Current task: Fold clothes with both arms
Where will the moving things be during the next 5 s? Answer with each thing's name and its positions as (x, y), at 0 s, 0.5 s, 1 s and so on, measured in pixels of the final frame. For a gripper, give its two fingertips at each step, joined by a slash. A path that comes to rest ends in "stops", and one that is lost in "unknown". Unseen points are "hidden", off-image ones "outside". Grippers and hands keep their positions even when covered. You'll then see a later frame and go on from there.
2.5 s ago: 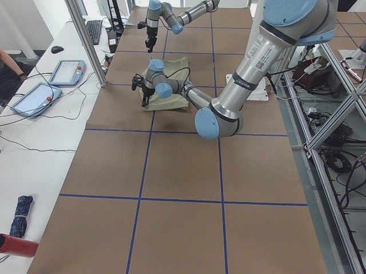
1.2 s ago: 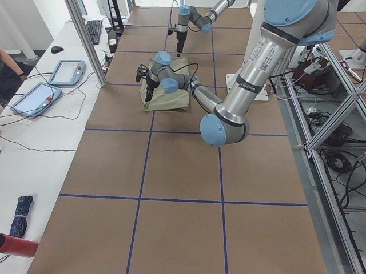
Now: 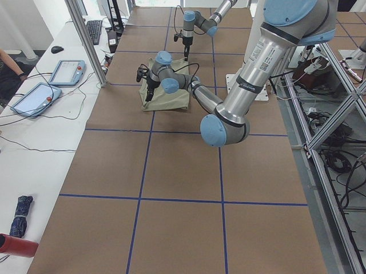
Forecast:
olive green shirt: (166, 84) (171, 81) (179, 77) (192, 71) (196, 70) (196, 70) (196, 70) (196, 70) (196, 70) (195, 70) (190, 74)
robot's left gripper: (147, 101)/(149, 90) (147, 101)/(149, 90) (148, 102)/(149, 91) (148, 102)/(149, 90) (155, 98)/(157, 87) (186, 93)/(184, 82) (203, 93)/(198, 83) (201, 98)/(197, 89) (200, 96)/(198, 90) (196, 92)/(196, 92) (182, 94)/(181, 93)
robot's right gripper: (186, 63)/(187, 60) (190, 60)/(190, 60) (208, 55)/(208, 55) (230, 51)/(229, 50) (221, 49)/(220, 45) (199, 42)/(199, 40) (191, 42)/(192, 40) (190, 43)/(191, 41) stops

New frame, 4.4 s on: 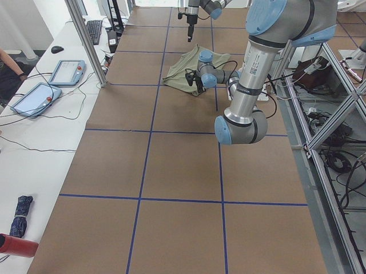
olive green shirt: (196, 70) (191, 73) (186, 76) (180, 78) (173, 81) (171, 81) (169, 81) stops
robot's left gripper: (198, 93)/(198, 92) (185, 93)/(185, 93) (171, 96)/(170, 95) (149, 93)/(149, 92) (137, 86)/(137, 85) (132, 86)/(133, 84) (127, 91)/(128, 80) (136, 97)/(138, 85) (145, 99)/(147, 87) stops
robot's right gripper: (189, 43)/(191, 41) (189, 43)/(190, 41) (188, 44)/(189, 41) (188, 44)/(189, 41) (188, 44)/(189, 42) (186, 44)/(188, 41) (185, 49)/(187, 46) (180, 58)/(181, 51) (177, 67)/(176, 59) (177, 72)/(177, 64) (179, 74)/(178, 65)

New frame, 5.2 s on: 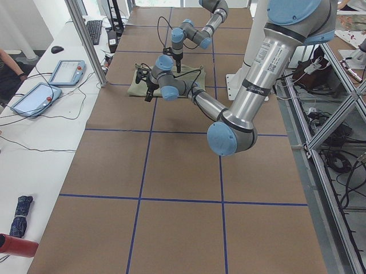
robot's right gripper: (179, 73)/(178, 64) (180, 73)/(179, 64) (180, 72)/(178, 63) (179, 73)/(178, 64) (179, 74)/(177, 65) (178, 74)/(177, 65) (178, 73)/(176, 64) (177, 71)/(176, 63) (177, 69)/(176, 60) (177, 66)/(175, 58) (173, 62)/(172, 54)

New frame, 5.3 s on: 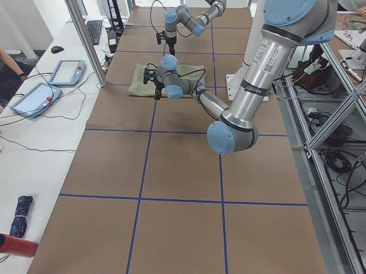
robot's left gripper: (153, 98)/(155, 86) (182, 96)/(180, 83) (205, 96)/(200, 85) (206, 97)/(201, 87) (205, 97)/(201, 88) (204, 97)/(200, 90) (203, 97)/(201, 90) (202, 93)/(202, 93) (203, 91)/(203, 91) stops
robot's right gripper: (173, 61)/(171, 53) (177, 55)/(176, 48) (181, 51)/(181, 45) (182, 52)/(182, 46) (182, 52)/(182, 46) (182, 52)/(182, 46) (182, 52)/(182, 46) (182, 52)/(182, 46) (186, 57)/(188, 51) (193, 65)/(198, 60) (198, 68)/(204, 63)

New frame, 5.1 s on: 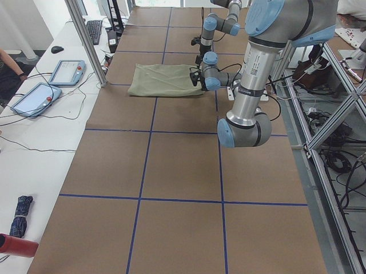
olive green shirt: (168, 81) (168, 81) (168, 81) (168, 81) (168, 81) (169, 80) (171, 80) (177, 81) (181, 82) (179, 84) (176, 85)
robot's left gripper: (203, 90)/(203, 90) (203, 90)/(203, 89) (203, 89)/(203, 89) (203, 90)/(202, 89) (203, 90)/(203, 90) (203, 90)/(203, 90) (206, 86)/(205, 85) (219, 78)/(219, 78) (224, 77)/(224, 77) (203, 77)/(203, 76) (179, 80)/(179, 80)
robot's right gripper: (198, 69)/(205, 64) (200, 72)/(207, 67) (201, 73)/(207, 68) (201, 74)/(207, 69) (203, 74)/(205, 71) (202, 73)/(203, 72) (202, 71)/(203, 70) (209, 66)/(209, 65) (215, 61)/(215, 61) (198, 61)/(198, 61) (179, 64)/(179, 64)

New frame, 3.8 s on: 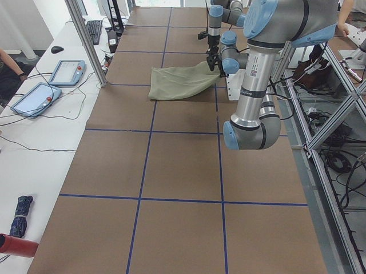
olive green shirt: (182, 82) (179, 83) (177, 85) (174, 85) (172, 85) stops
robot's left gripper: (224, 77)/(223, 76) (212, 76)/(212, 76) (185, 80)/(185, 80) (172, 80)/(171, 80) (165, 82)/(165, 81) (149, 89)/(148, 84) (141, 94)/(139, 82) (138, 99)/(139, 86) (137, 102)/(138, 89) (136, 103)/(138, 91) (125, 119)/(131, 106)
robot's right gripper: (215, 62)/(215, 62) (204, 61)/(205, 61) (184, 63)/(184, 63) (171, 66)/(172, 66) (165, 65)/(166, 65) (156, 67)/(159, 65) (149, 65)/(157, 61) (152, 66)/(159, 62) (157, 70)/(165, 65) (157, 68)/(164, 63) (154, 54)/(157, 48)

